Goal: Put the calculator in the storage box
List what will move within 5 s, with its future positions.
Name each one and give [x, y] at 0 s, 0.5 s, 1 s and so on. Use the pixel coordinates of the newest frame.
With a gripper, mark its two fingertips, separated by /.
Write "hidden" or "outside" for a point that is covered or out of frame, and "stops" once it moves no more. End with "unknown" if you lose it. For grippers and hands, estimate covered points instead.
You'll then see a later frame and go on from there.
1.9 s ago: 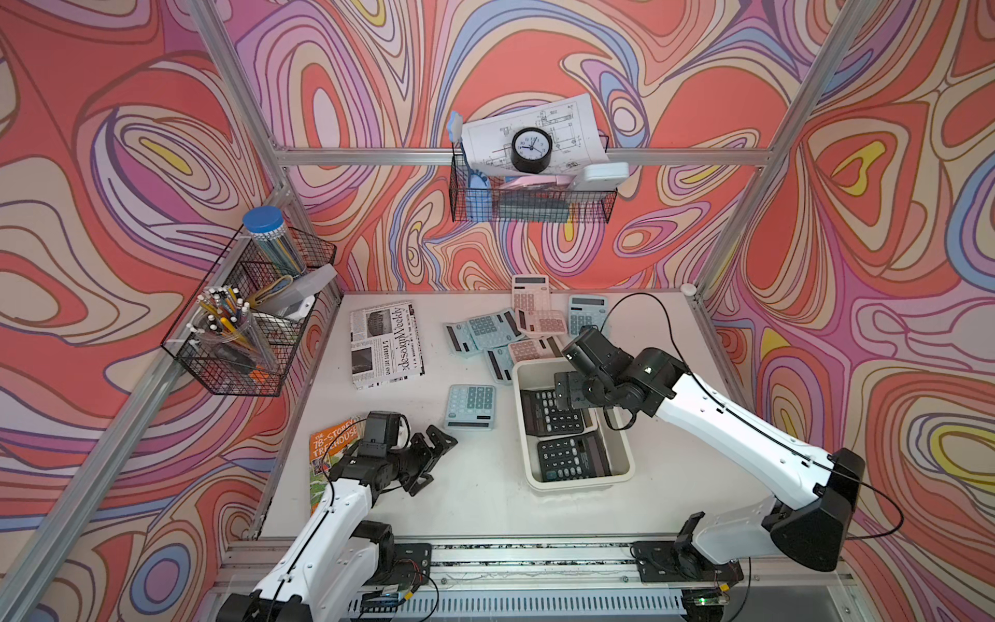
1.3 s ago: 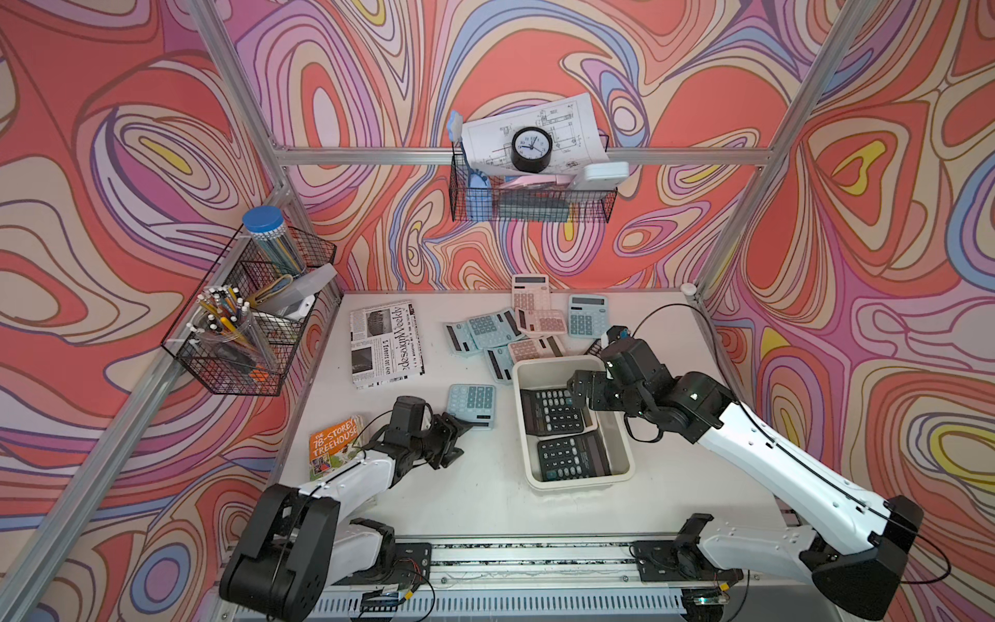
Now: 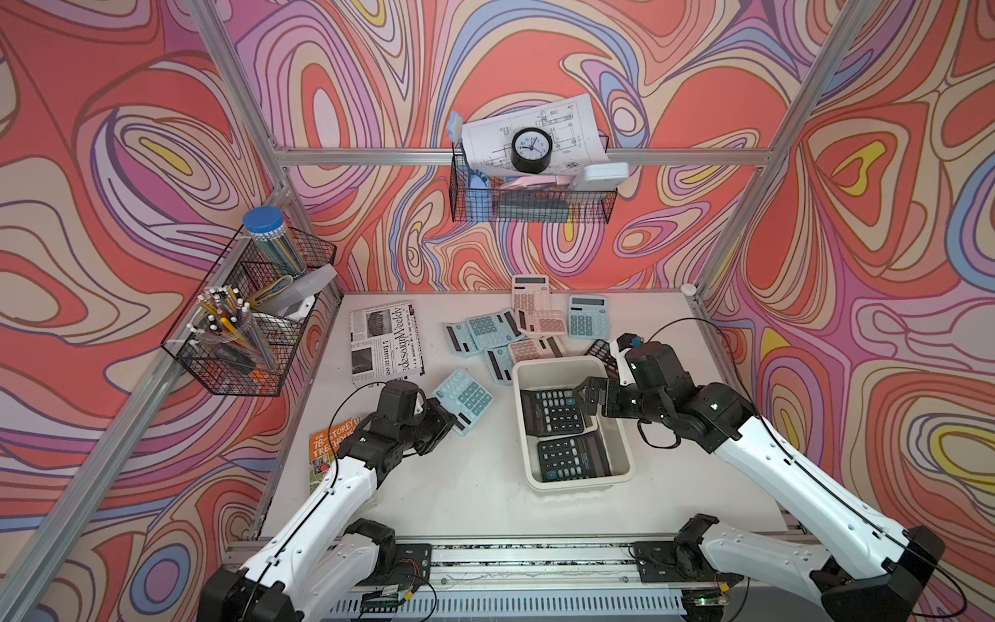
light blue calculator: [462, 400] [473, 394] [501, 402] [526, 409] [531, 410] [536, 411] [545, 413] [574, 418] [580, 444] [573, 461] [569, 463]
robot's left gripper: [455, 418]/[455, 417] [461, 413]/[462, 413] [483, 418]/[483, 418] [503, 426]/[503, 425] [510, 424]/[510, 423] [515, 424]/[516, 424] [509, 428]/[519, 418] [490, 425]/[513, 411] stops
robot's right gripper: [576, 392]/[614, 395] [569, 396]/[606, 395] [563, 391]/[596, 390] [565, 373]/[578, 379] [560, 395]/[563, 400] [559, 399]/[560, 401] [564, 404]/[565, 406] [593, 409]/[596, 410] [598, 438]/[602, 440] [581, 455]/[585, 457] [581, 457]/[590, 460]

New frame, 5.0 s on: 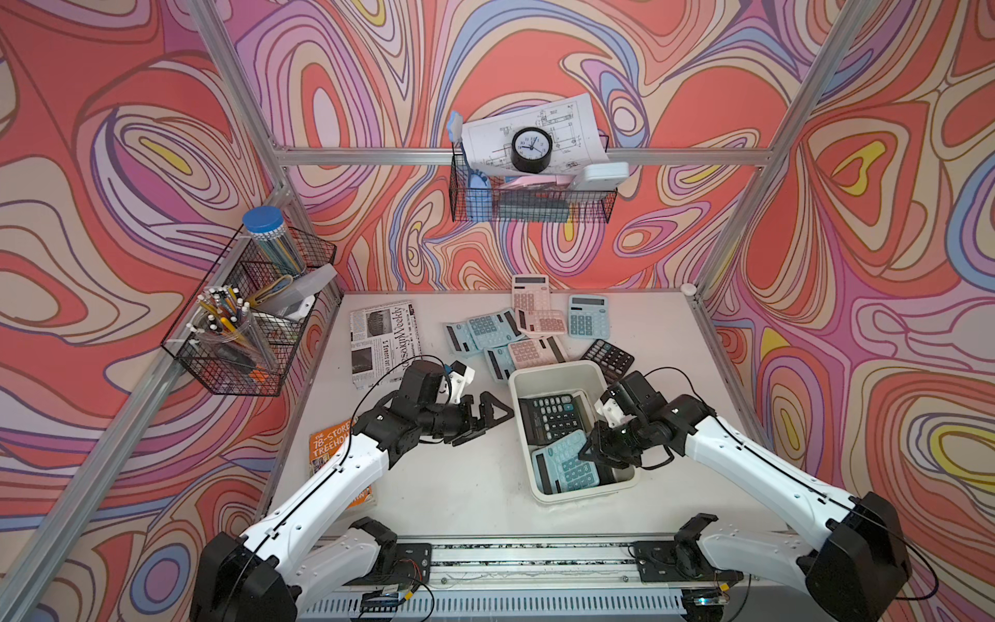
robot's left gripper: [488, 428]/[512, 414] [484, 430]/[510, 415] [480, 440]/[507, 426] [493, 451]/[523, 440] [496, 432]/[521, 414] [504, 416]/[527, 397] [503, 410]/[528, 391] [459, 378]/[490, 362] [481, 379]/[498, 369] [494, 371]/[499, 367] [496, 373]/[497, 373]
robot's right gripper: [581, 457]/[591, 461] [584, 438]/[600, 442] [579, 422]/[609, 423] [598, 410]/[634, 414] [575, 422]/[605, 429] [564, 411]/[592, 421] [578, 398]/[610, 407] [586, 393]/[621, 402] stops

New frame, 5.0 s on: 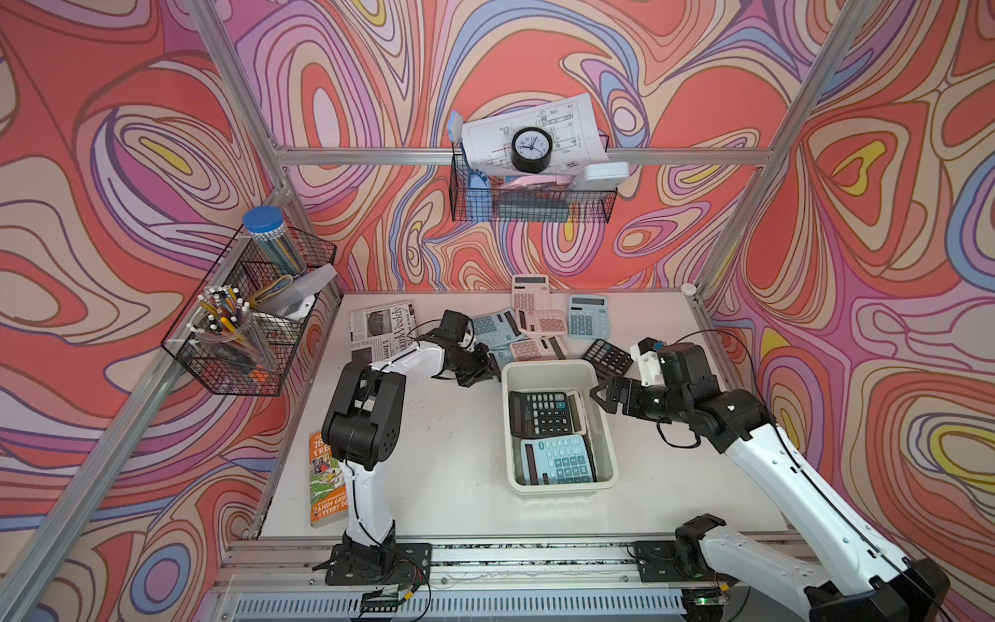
light blue calculator: [508, 361] [496, 369] [479, 383] [477, 382] [479, 372] [468, 357] [484, 367] [519, 385] [533, 384] [532, 365] [532, 349]
robot's left gripper: [496, 373]/[497, 372] [482, 356]/[483, 356] [460, 370]/[465, 366] [448, 410]/[464, 398] [468, 384]/[469, 384] [442, 378]/[443, 377] [467, 379]/[468, 379] [500, 400]/[500, 400] [506, 398]/[509, 396] [508, 409]/[524, 394] [537, 390]/[542, 380]
robot's right gripper: [593, 393]/[626, 401] [586, 391]/[616, 401] [576, 385]/[601, 397] [576, 395]/[602, 406] [581, 401]/[608, 410] [578, 401]/[604, 407] [566, 389]/[586, 395] [550, 378]/[558, 384] [553, 384]/[554, 386] [553, 358]/[554, 361] [552, 351]/[552, 355]

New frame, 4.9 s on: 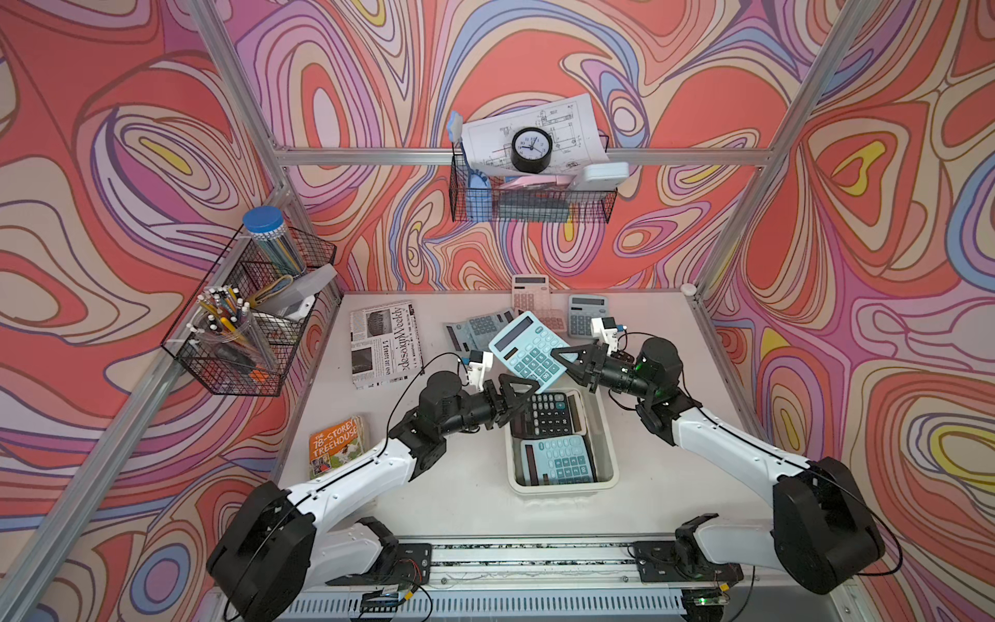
light blue calculator: [530, 350] [537, 347] [537, 369] [536, 396] [534, 412] [532, 411] [529, 415] stops
robot's left gripper: [529, 400]/[538, 385] [544, 376]/[544, 376] [534, 388]/[534, 387] [523, 431]/[523, 430] [516, 441]/[516, 440] [514, 439]/[515, 439] [510, 441]/[510, 440] [505, 436]/[505, 435] [506, 436]/[506, 436] [507, 437]/[507, 436] [500, 432]/[512, 422]
robot's right gripper: [551, 353]/[551, 357] [555, 351]/[555, 354] [553, 354]/[573, 363] [550, 355]/[574, 351] [542, 367]/[554, 362] [540, 377]/[545, 374] [540, 379]/[540, 378] [535, 384]/[541, 379] [531, 382]/[536, 380] stops

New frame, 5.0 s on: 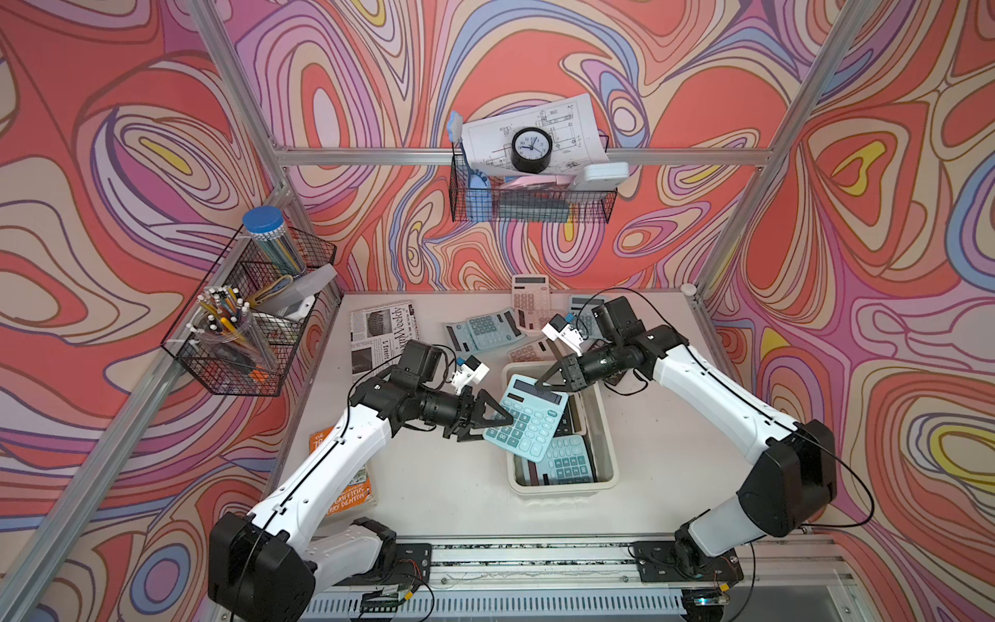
light blue calculator: [525, 417] [546, 397] [567, 387] [561, 396] [555, 404] stops
robot's left gripper: [500, 432]/[512, 421] [480, 414]/[505, 403] [451, 428]/[481, 415] [448, 427]/[479, 415] [449, 428]/[479, 415] [449, 428]/[479, 416] [448, 429]/[479, 415] [456, 441]/[485, 426] [462, 443]/[490, 425] [477, 428]/[508, 412] [489, 408]/[520, 386]
robot's right gripper: [537, 387]/[539, 386] [564, 369]/[566, 369] [594, 370]/[597, 372] [581, 384]/[585, 385] [573, 388]/[577, 389] [574, 389]/[579, 391] [572, 379]/[583, 382] [562, 370]/[604, 375] [582, 374]/[622, 379] [605, 361]/[632, 380] [599, 370]/[620, 394]

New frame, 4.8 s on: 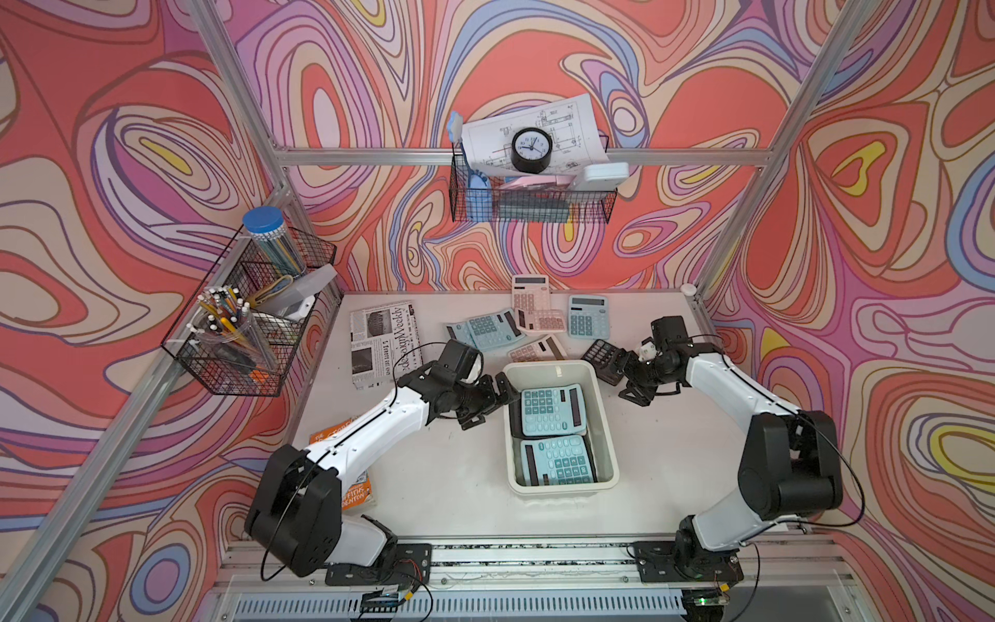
black calculator: [608, 359] [608, 359] [608, 359] [607, 359] [606, 358] [610, 353] [618, 332] [602, 319] [548, 341] [521, 370] [520, 375]
robot's left gripper: [489, 416]/[519, 396] [473, 408]/[502, 381] [471, 404]/[496, 371] [464, 394]/[485, 359] [466, 391]/[488, 357] [466, 391]/[488, 357] [466, 389]/[489, 355] [473, 373]/[496, 340] [483, 386]/[504, 356] [493, 394]/[505, 378] [500, 380]/[501, 379]
robot's right gripper: [598, 372]/[619, 394] [602, 357]/[619, 388] [611, 350]/[616, 387] [606, 360]/[608, 395] [598, 361]/[597, 382] [612, 373]/[611, 376] [635, 359]/[636, 364] [620, 323]/[622, 327] [572, 348]/[574, 352] [545, 374]/[547, 377] [544, 379]/[546, 383]

